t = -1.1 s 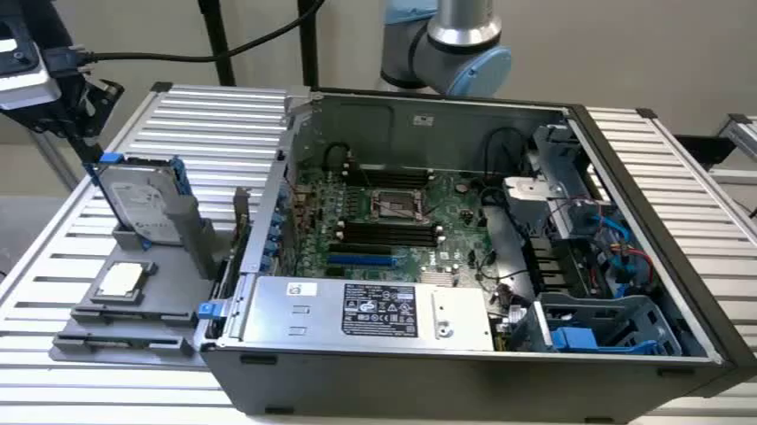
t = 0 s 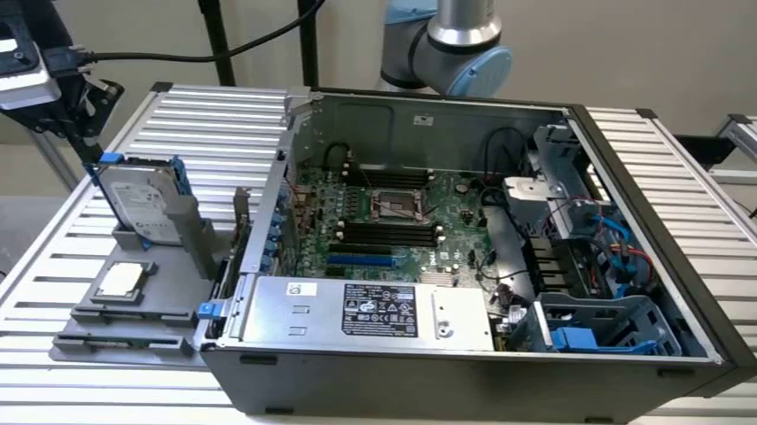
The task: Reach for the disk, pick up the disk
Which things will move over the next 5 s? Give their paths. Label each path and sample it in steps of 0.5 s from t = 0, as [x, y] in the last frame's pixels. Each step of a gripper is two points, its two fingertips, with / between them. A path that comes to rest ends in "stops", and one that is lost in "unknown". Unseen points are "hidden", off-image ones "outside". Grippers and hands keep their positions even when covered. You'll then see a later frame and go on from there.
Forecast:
gripper: [95, 158]/[95, 158] [96, 157]/[96, 157] [101, 151]/[100, 151] [105, 145]/[105, 145] [106, 143]/[105, 143] [105, 143]/[105, 143] [105, 143]/[104, 143] [103, 142]/[103, 142] stops

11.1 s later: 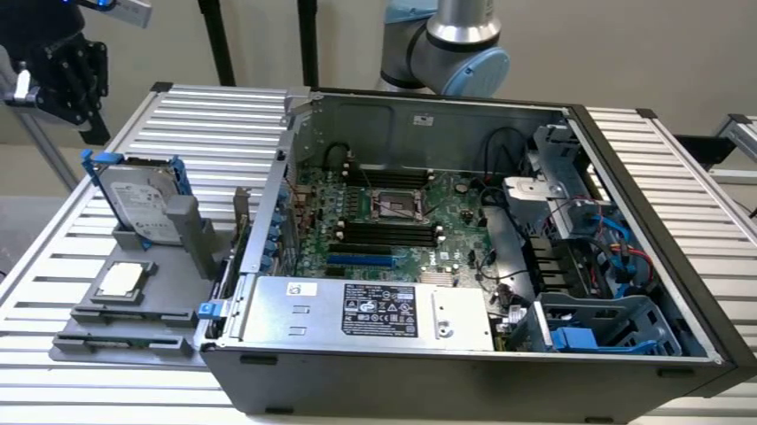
gripper: [100, 140]/[100, 141] [104, 135]/[96, 146] [110, 134]/[94, 155] [115, 140]/[99, 161] [119, 146]/[104, 167] [122, 152]/[108, 172] [125, 155]/[111, 176] [126, 157]/[112, 178] [124, 160]/[110, 180] [125, 163]/[112, 184] [126, 165]/[113, 186]

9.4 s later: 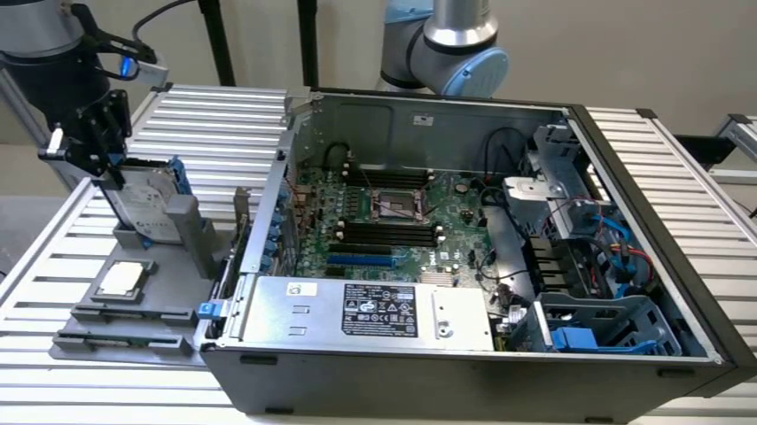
hard disk in blue caddy: [149, 202] [149, 202] [149, 203] [149, 203] [149, 203] [149, 203] [148, 199] [144, 191] [139, 180] [135, 167] [131, 153]
gripper: [125, 173]/[116, 188] [125, 174]/[116, 187] [124, 175]/[116, 187] [124, 176]/[115, 188] [124, 176]/[115, 188] [124, 176]/[115, 188] [123, 175]/[115, 187] [117, 164]/[108, 176] [110, 149]/[100, 161] [102, 134]/[92, 146] [96, 118]/[86, 130]

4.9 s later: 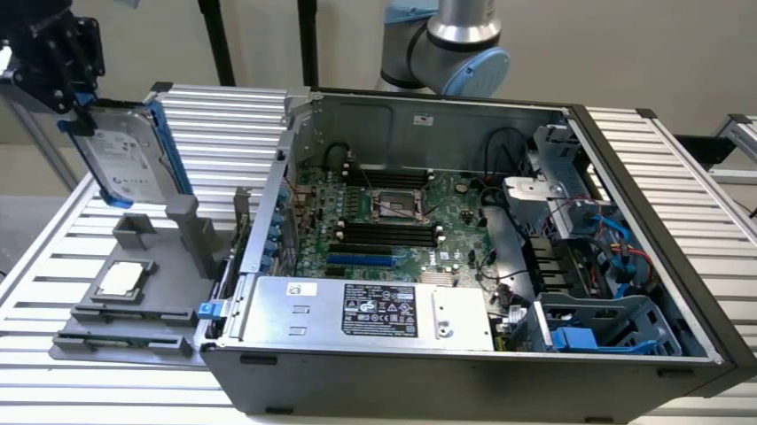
hard disk in blue caddy: [131, 156] [131, 140] [130, 124] [135, 106] [139, 89] [147, 75] [157, 64] [175, 64] [193, 64] [211, 64] [229, 70]
gripper: [97, 121]/[87, 133] [95, 104]/[84, 116] [97, 87]/[86, 99] [100, 68]/[88, 80] [105, 48]/[94, 60] [113, 30]/[101, 41] [123, 17]/[111, 28] [136, 9]/[125, 20] [158, 9]/[147, 20] [177, 15]/[167, 26] [194, 21]/[184, 34]

